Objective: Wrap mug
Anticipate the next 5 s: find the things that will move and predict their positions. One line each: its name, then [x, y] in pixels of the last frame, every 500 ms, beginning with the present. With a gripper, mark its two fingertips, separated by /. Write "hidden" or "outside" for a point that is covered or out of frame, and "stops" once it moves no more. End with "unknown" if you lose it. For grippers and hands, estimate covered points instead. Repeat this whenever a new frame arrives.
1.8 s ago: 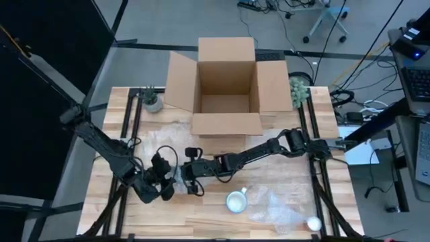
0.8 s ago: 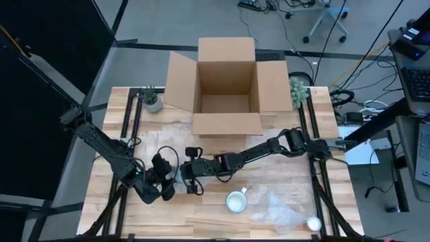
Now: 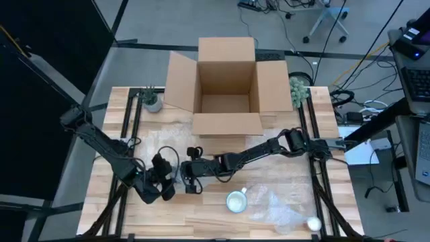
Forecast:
left gripper: [173, 179]/[174, 182] [173, 179]/[174, 182] [173, 179]/[174, 182] [173, 179]/[174, 182] [173, 179]/[174, 182] [174, 179]/[175, 182] [175, 177]/[177, 182] [176, 170]/[180, 181] [178, 171]/[181, 179] [180, 172]/[182, 177] [182, 173]/[183, 176]
right gripper: [182, 170]/[182, 179] [182, 167]/[182, 177] [188, 162]/[189, 171] [194, 165]/[195, 171] [187, 179]/[188, 181] [177, 179]/[177, 182] [177, 174]/[177, 176] [178, 175]/[178, 177] [180, 173]/[180, 176] [182, 172]/[182, 175] [183, 170]/[183, 174]

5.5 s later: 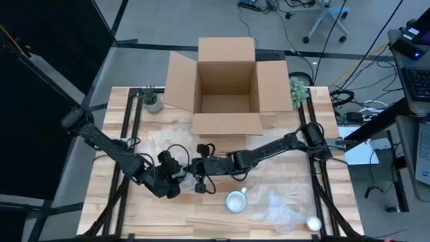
left gripper: [182, 174]/[183, 177] [179, 169]/[182, 176] [175, 164]/[176, 174] [174, 163]/[173, 172] [181, 169]/[182, 173] [184, 174]/[184, 177] [185, 178]/[185, 180] [186, 178]/[186, 181] [186, 178]/[186, 181] [185, 176]/[185, 181] [183, 168]/[182, 179]
right gripper: [183, 168]/[183, 171] [183, 169]/[183, 172] [183, 170]/[183, 173] [183, 170]/[183, 173] [183, 171]/[183, 174] [190, 172]/[191, 176] [195, 172]/[196, 178] [194, 174]/[195, 179] [193, 176]/[193, 180] stops

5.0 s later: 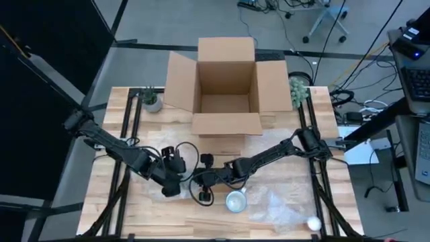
left gripper: [183, 168]/[182, 179] [186, 166]/[186, 177] [186, 174]/[186, 181] [185, 182]/[184, 185] [184, 185]/[184, 188] [183, 186]/[183, 189] [183, 186]/[183, 189] [184, 186]/[184, 189] [184, 181]/[184, 189] [182, 173]/[182, 184] [180, 171]/[181, 178]
right gripper: [190, 177]/[190, 180] [190, 177]/[190, 180] [190, 177]/[190, 180] [189, 178]/[189, 181] [187, 180]/[188, 183] [185, 182]/[185, 184] stops

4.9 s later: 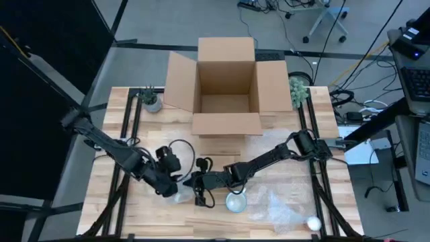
left gripper: [180, 170]/[181, 177] [182, 175]/[182, 181] [184, 180]/[184, 185] [185, 184]/[185, 188] [181, 186]/[182, 189] [181, 189]/[181, 197] [185, 189]/[185, 198] [187, 190]/[187, 198] [187, 190]/[187, 198] [186, 188]/[186, 198] [183, 176]/[182, 187]

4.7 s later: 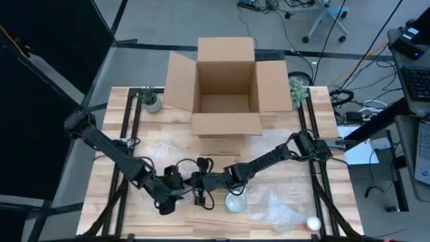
clear bubble wrap sheet: [165, 173] [165, 175] [164, 175] [164, 175] [163, 175] [163, 175] [162, 175] [162, 175] [165, 175] [171, 179] [175, 183]
left gripper: [185, 187]/[185, 198] [181, 169]/[181, 180] [183, 161]/[185, 172] [183, 170]/[183, 178] [182, 179]/[182, 184] [176, 181]/[176, 185] [157, 172]/[156, 176] [151, 161]/[150, 164] [164, 156]/[164, 159] [178, 169]/[179, 172] [182, 183]/[183, 186]

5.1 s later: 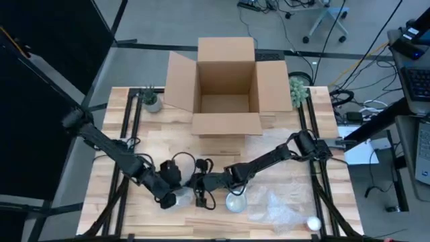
left gripper: [183, 186]/[183, 188] [183, 186]/[183, 189] [182, 186]/[183, 190] [171, 179]/[173, 185] [150, 167]/[155, 174] [171, 176]/[170, 186] [177, 185]/[175, 195] [178, 186]/[176, 196] [177, 186]/[176, 196] [177, 184]/[174, 195] [177, 177]/[171, 188]

